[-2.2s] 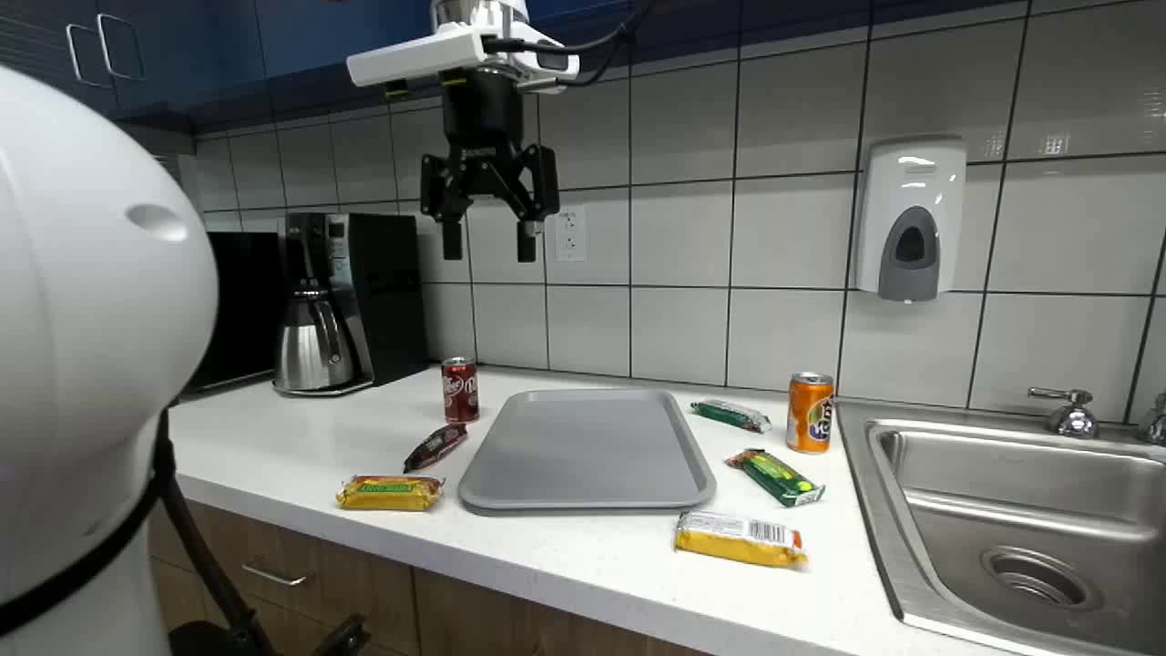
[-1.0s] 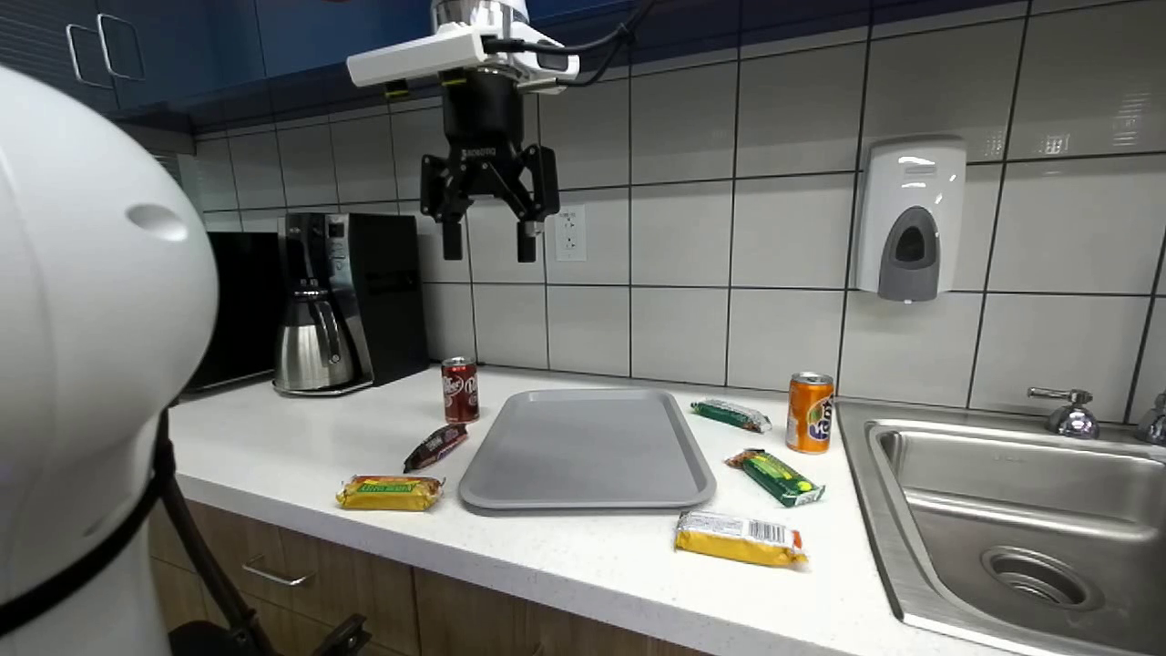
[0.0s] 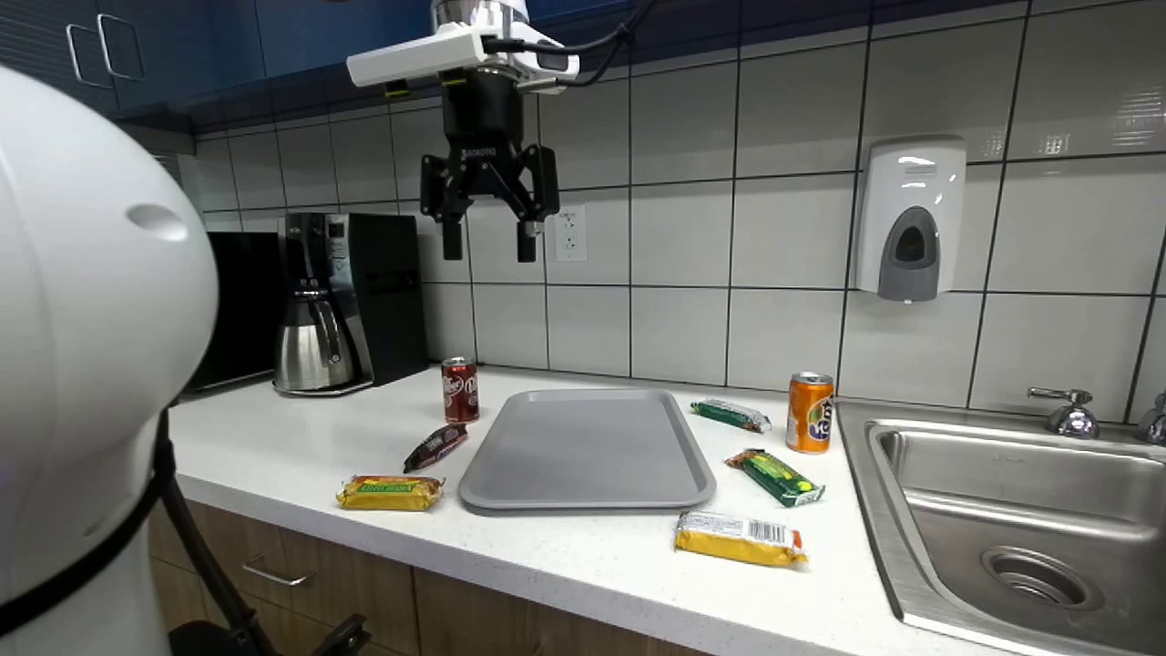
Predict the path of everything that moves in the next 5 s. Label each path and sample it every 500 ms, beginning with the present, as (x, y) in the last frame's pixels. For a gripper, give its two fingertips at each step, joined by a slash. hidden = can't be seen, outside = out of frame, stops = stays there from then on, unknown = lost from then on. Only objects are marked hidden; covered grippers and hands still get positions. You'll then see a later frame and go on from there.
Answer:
gripper: (528, 262)/(457, 260) (528, 264)/(457, 262) (527, 270)/(456, 268) (525, 281)/(454, 278) (526, 286)/(455, 282) (529, 290)/(458, 286) (532, 300)/(460, 294) (518, 327)/(446, 321) (501, 343)/(429, 339) (478, 360)/(412, 358) (476, 369)/(414, 367)

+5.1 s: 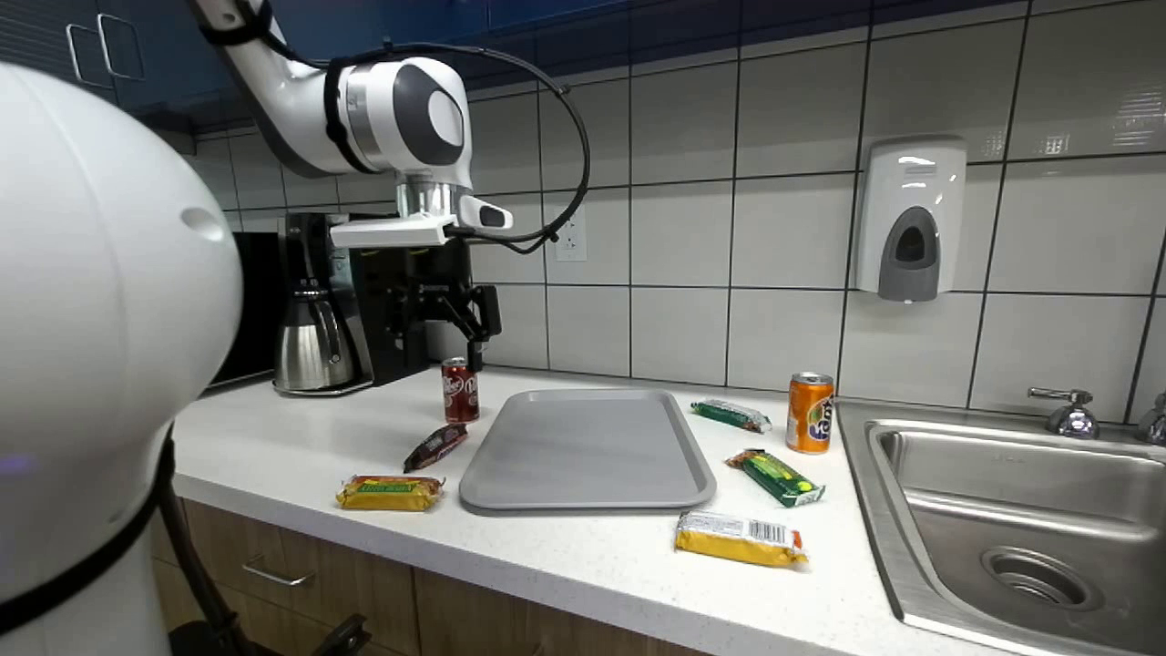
dark brown snack bar: (435, 446) (435, 446) (435, 446) (435, 446) (435, 446) (435, 446) (435, 444) (433, 436) (434, 427) (449, 414) (464, 401)
gripper: (475, 370)/(414, 368) (463, 386)/(406, 383) (452, 399)/(399, 395) (449, 419)/(396, 414) (443, 435)/(391, 429) (453, 445)/(403, 438) (449, 448)/(418, 443) (439, 448)/(431, 447) (442, 428)/(434, 427) (448, 411)/(440, 410) (471, 403)/(463, 402)

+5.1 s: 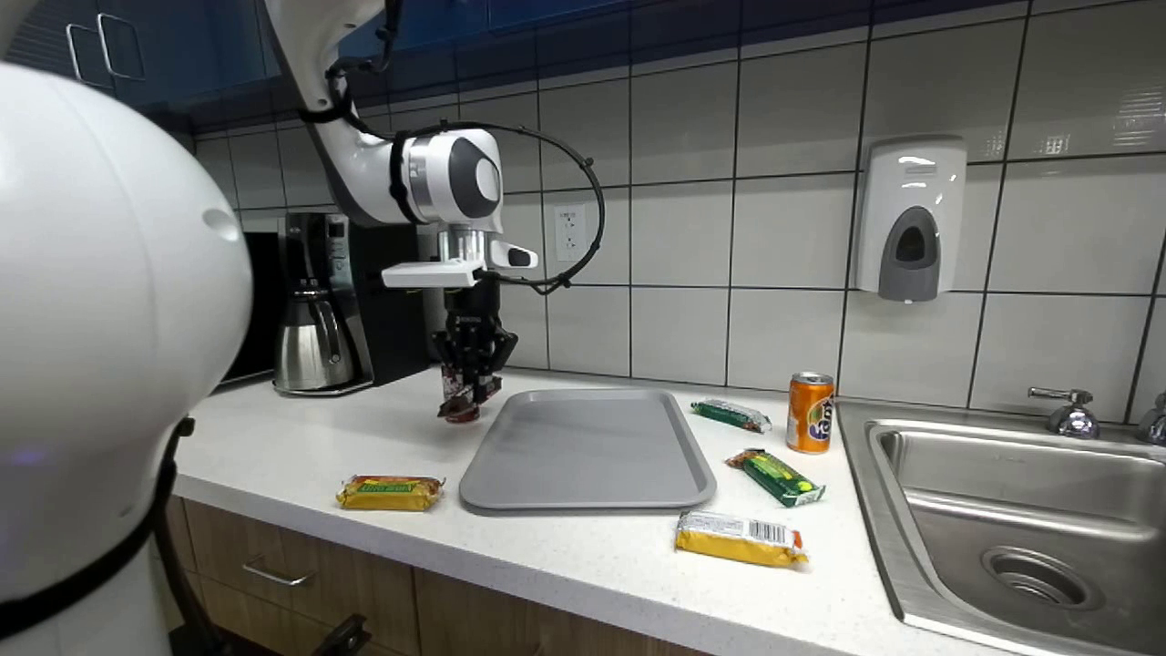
dark brown snack bar: (468, 397) (501, 398) (516, 409) (521, 425) (523, 440) (524, 450) stops
gripper: (479, 401)/(471, 400) (512, 402)/(503, 401) (529, 411)/(520, 410) (532, 428)/(522, 427) (534, 448)/(524, 447) (539, 455)/(527, 453) (559, 443)/(516, 437) (577, 412)/(517, 406) (573, 402)/(510, 397) stops

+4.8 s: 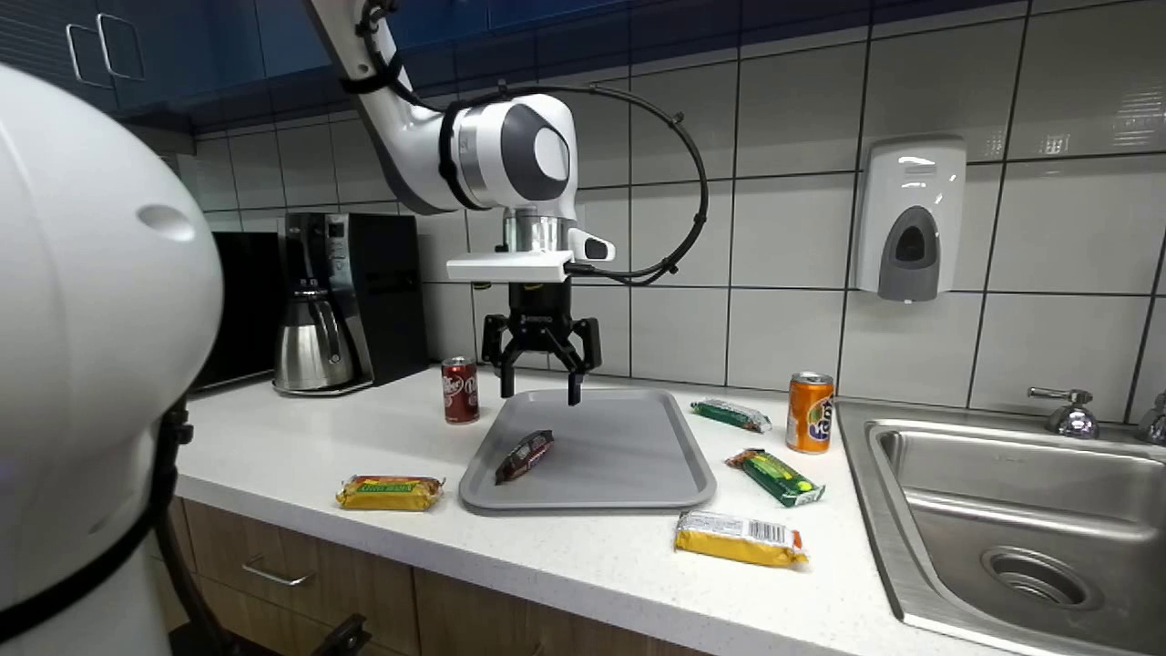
gripper: (573, 403)/(510, 398) (573, 403)/(510, 398) (567, 402)/(504, 397) (530, 410)/(470, 404) (483, 426)/(434, 417) (441, 439)/(407, 424) (419, 457)/(400, 436) (407, 464)/(399, 440) (400, 477)/(400, 453) (397, 490)/(399, 464) (392, 503)/(393, 476)

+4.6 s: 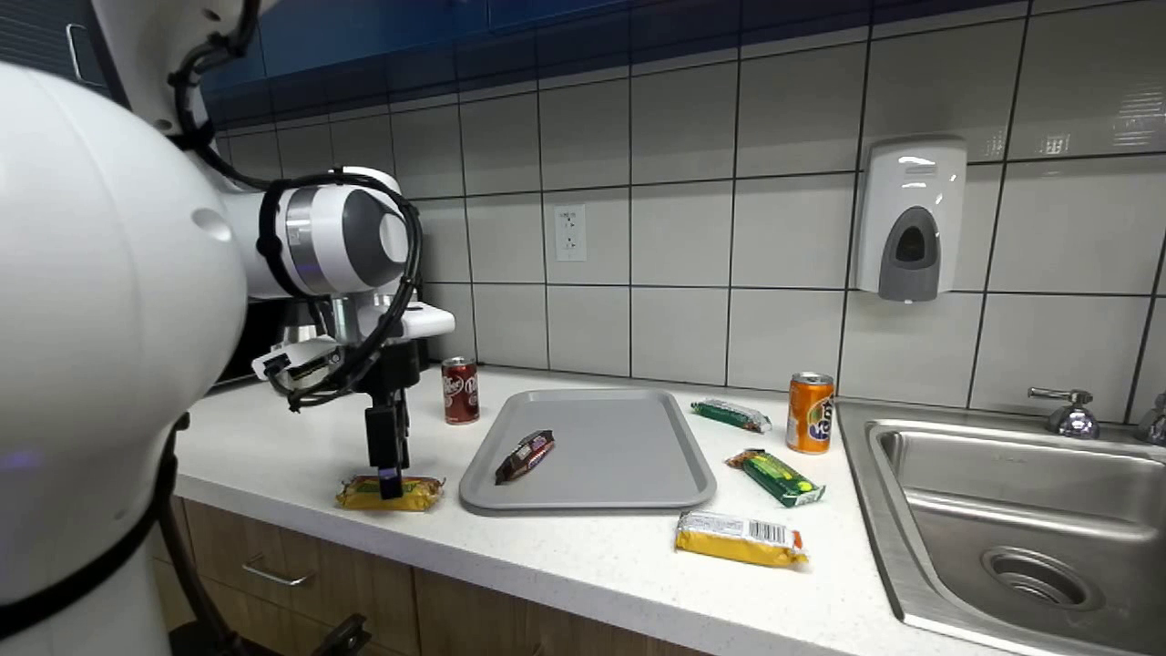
yellow snack bar with green label: (390, 492) (390, 492) (390, 492) (390, 492) (390, 492) (392, 491) (395, 487) (417, 476) (460, 458) (503, 440) (530, 444)
gripper: (396, 493)/(398, 467) (391, 504)/(392, 477) (391, 504)/(392, 477) (392, 505)/(392, 477) (394, 505)/(395, 477) (397, 503)/(397, 488) (397, 502)/(397, 488) (412, 483)/(413, 469) (451, 455)/(452, 441) (504, 450)/(506, 435) (543, 450)/(544, 434)

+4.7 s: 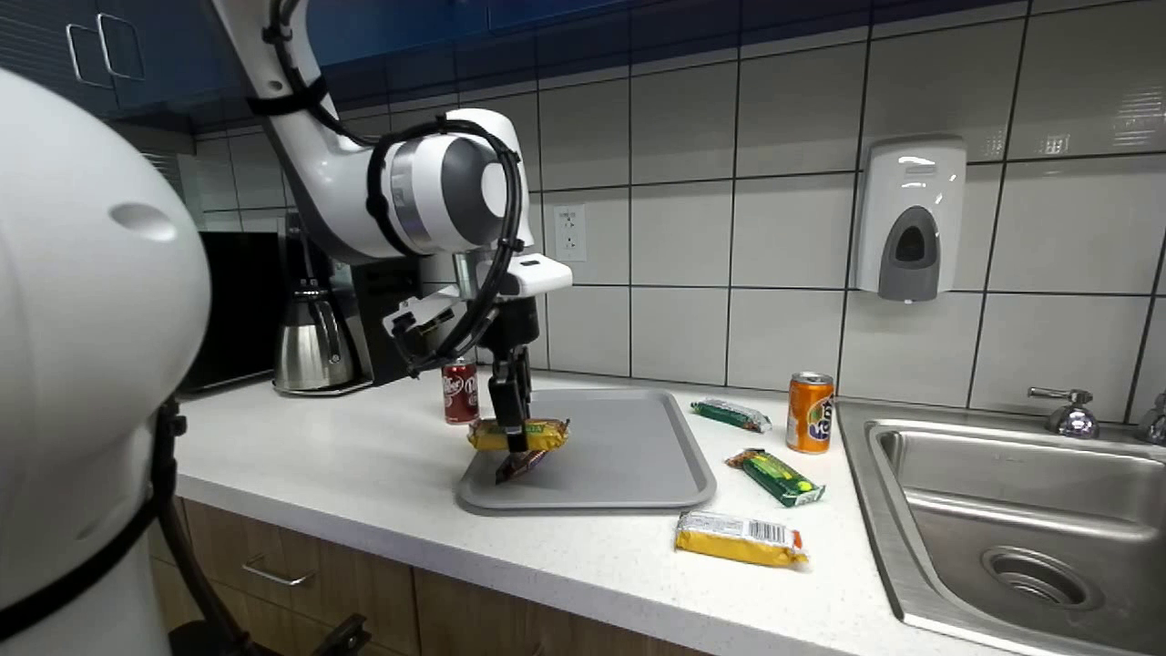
yellow snack bar with green label: (517, 434) (537, 449) (556, 465) (574, 479) stops
gripper: (520, 449)/(522, 434) (548, 456)/(549, 440) (570, 482)/(569, 467) (576, 491)/(573, 474) (577, 478)/(571, 451) (594, 460)/(588, 432) (613, 458)/(611, 425) (643, 468)/(645, 432) (676, 488)/(686, 449) (708, 512)/(721, 472) (746, 535)/(755, 495)

